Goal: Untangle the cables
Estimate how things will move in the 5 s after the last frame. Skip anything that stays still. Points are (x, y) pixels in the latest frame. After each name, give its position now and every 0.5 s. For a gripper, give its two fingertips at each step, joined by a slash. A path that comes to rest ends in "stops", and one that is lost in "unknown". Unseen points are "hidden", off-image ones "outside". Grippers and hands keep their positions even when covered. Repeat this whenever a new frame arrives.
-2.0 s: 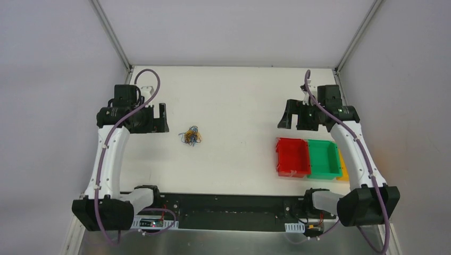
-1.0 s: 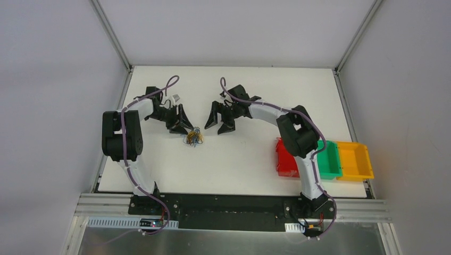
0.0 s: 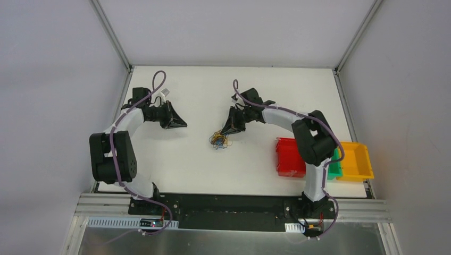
yellow cable: (220, 138) (210, 141) (195, 136) (183, 132) (176, 131) (248, 115) (252, 114) (252, 114) (252, 114) (236, 101) (211, 79)
dark brown cable: (218, 139) (209, 142) (200, 135) (188, 131) (182, 130) (251, 118) (253, 120) (254, 120) (253, 120) (246, 113) (228, 94)
blue cable: (219, 142) (212, 145) (209, 135) (203, 127) (204, 121) (260, 117) (261, 118) (260, 124) (259, 125) (254, 116) (249, 114)
yellow cable: (221, 139) (212, 142) (211, 130) (209, 122) (211, 117) (256, 115) (261, 115) (259, 117) (259, 118) (261, 122) (258, 117)
dark brown cable: (219, 140) (211, 143) (207, 133) (194, 129) (186, 128) (255, 121) (257, 122) (258, 123) (257, 122) (262, 122) (259, 119)
robot's left gripper: (187, 125)/(188, 124) (210, 138)/(215, 135) (200, 134)/(200, 134) (172, 132)/(173, 131) (170, 136)/(170, 135) (157, 144)/(164, 140) (196, 120)/(205, 117) (236, 118)/(242, 114) (247, 115)/(248, 114) (229, 95)/(229, 94) (185, 55)/(185, 55)
robot's right gripper: (221, 134)/(221, 134) (212, 133)/(212, 133) (223, 126)/(223, 126) (255, 103)/(255, 103) (262, 96)/(262, 96) (273, 92)/(273, 92) (270, 95)/(281, 99) (252, 114)/(262, 118) (255, 120)/(261, 122) (262, 124)/(262, 124) (266, 124)/(266, 124)

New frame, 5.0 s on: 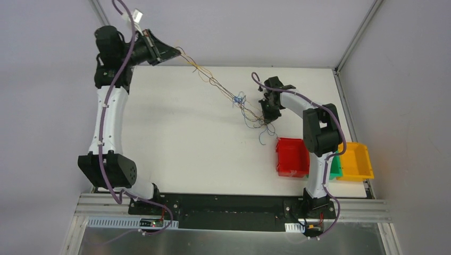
yellow cable: (209, 77) (170, 44) (143, 44) (175, 82) (207, 149) (204, 162) (204, 163) (204, 163) (204, 163) (205, 163) (218, 137)
dark brown cable: (226, 92) (196, 67) (181, 74) (193, 103) (204, 136) (198, 137) stops
blue cable: (249, 114) (241, 116) (239, 119) (239, 121) stops
dark brown cable: (259, 119) (255, 119) (252, 121) (248, 123) stops
robot's left gripper: (180, 50)/(180, 50) outside outside (149, 53)/(149, 53) (191, 121)/(193, 121) (170, 126)/(176, 124) (167, 127)/(174, 120) (168, 128)/(175, 121) (167, 127)/(173, 120) (166, 127)/(173, 119) (180, 124)/(186, 120)
robot's right gripper: (266, 124)/(266, 124) (269, 123)/(269, 123) (273, 121)/(273, 121) (254, 112)/(263, 111) (245, 111)/(256, 111) (226, 132)/(235, 128) (195, 167)/(203, 158) (191, 174)/(197, 163) (188, 177)/(192, 168) (202, 168)/(202, 168) (210, 132)/(210, 132)

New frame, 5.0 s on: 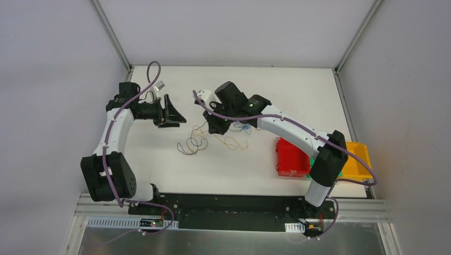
yellow cable: (218, 137) (222, 137) (216, 135) (208, 127) (206, 120) (209, 119) (210, 120) (211, 119) (213, 116) (229, 98) (259, 82)
robot's left gripper: (180, 123)/(186, 120) (194, 121)/(198, 125) (202, 118)/(202, 119) (204, 98)/(204, 99) (204, 91)/(205, 91) (206, 89)/(206, 89) (206, 89)/(206, 89) (209, 91)/(209, 91) (209, 82)/(209, 82) (206, 79)/(208, 74) (196, 95)/(206, 92)
robot's right gripper: (210, 132)/(210, 132) (211, 129)/(211, 129) (208, 130)/(215, 122) (198, 127)/(203, 107) (202, 115)/(212, 96) (204, 112)/(214, 93) (209, 112)/(219, 91) (212, 110)/(223, 87) (197, 108)/(205, 91) (209, 94)/(209, 94) (273, 56)/(273, 56)

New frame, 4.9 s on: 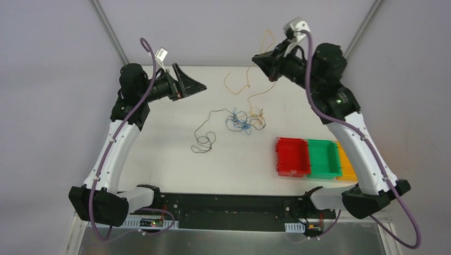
yellow cable: (254, 74) (274, 105) (291, 130) (294, 144) (292, 156) (290, 158) (290, 156) (291, 156) (288, 162) stops
robot's left gripper: (196, 89)/(206, 86) (195, 100)/(206, 98) (196, 105)/(207, 102) (196, 105)/(207, 102) (195, 107)/(207, 104) (194, 107)/(205, 103) (194, 107)/(205, 103) (194, 107)/(205, 103) (192, 113)/(205, 109) (187, 131)/(200, 126) (194, 129)/(207, 125)
robot's right gripper: (253, 58)/(253, 58) (307, 83)/(307, 83) (295, 113)/(295, 113) (300, 134)/(300, 134) (293, 148)/(293, 148) (284, 158)/(293, 150) (297, 149)/(310, 142) (300, 148)/(300, 148) (290, 163)/(292, 162) (276, 134)/(289, 126) (258, 125)/(270, 119)

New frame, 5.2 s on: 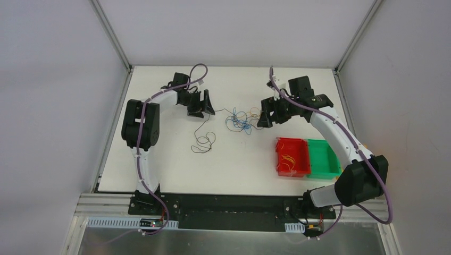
dark brown cable: (206, 135) (206, 131) (203, 130) (202, 134) (202, 122) (203, 133) (203, 148) (203, 148) (203, 148) (200, 142) (227, 127)
blue cable: (239, 122) (230, 122) (206, 127) (201, 129) stops
yellow cable: (256, 117) (243, 118) (210, 122) (203, 125) (208, 125) stops
dark brown cable: (248, 122) (238, 121) (209, 125) (203, 130) (207, 133) (211, 135) stops
robot's left gripper: (204, 116)/(215, 114) (212, 99)/(212, 100) (209, 117)/(209, 117) (210, 109)/(211, 109) (207, 96)/(207, 96) (203, 95)/(203, 95) (197, 139)/(199, 140) (172, 132)/(180, 128) (161, 123)/(167, 116) (160, 121)/(166, 114) (159, 118)/(165, 112)
robot's right gripper: (258, 125)/(270, 120) (259, 124)/(271, 118) (259, 125)/(271, 118) (212, 125)/(221, 114) (203, 113)/(205, 111) (236, 108)/(240, 104) (229, 116)/(238, 105) (205, 163)/(210, 146) (193, 171)/(195, 152) (193, 157)/(193, 157) (211, 117)/(211, 117)

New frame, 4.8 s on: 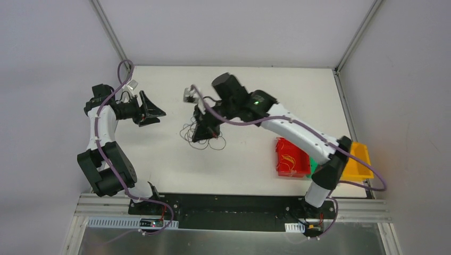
dark brown cable: (197, 136) (290, 110) (322, 148) (321, 155) (321, 161) (321, 163) (321, 163) (321, 159) (322, 154) (321, 157) (321, 159)
robot's left gripper: (160, 119)/(165, 112) (159, 117)/(165, 112) (163, 118)/(170, 113) (164, 119)/(170, 114) (169, 124)/(175, 119) (172, 127)/(178, 122) (172, 128)/(178, 123) (172, 128)/(178, 123) (172, 127)/(178, 123) (171, 128)/(178, 123) (181, 130)/(187, 126)
robot's right gripper: (193, 139)/(193, 139) (281, 109)/(281, 109) (317, 151)/(317, 151) (319, 165)/(324, 160) (299, 137)/(306, 129) (315, 171)/(324, 161) (314, 173)/(322, 165) (321, 164)/(321, 164) (330, 146)/(330, 146) (326, 157)/(328, 155) (285, 121)/(295, 115)

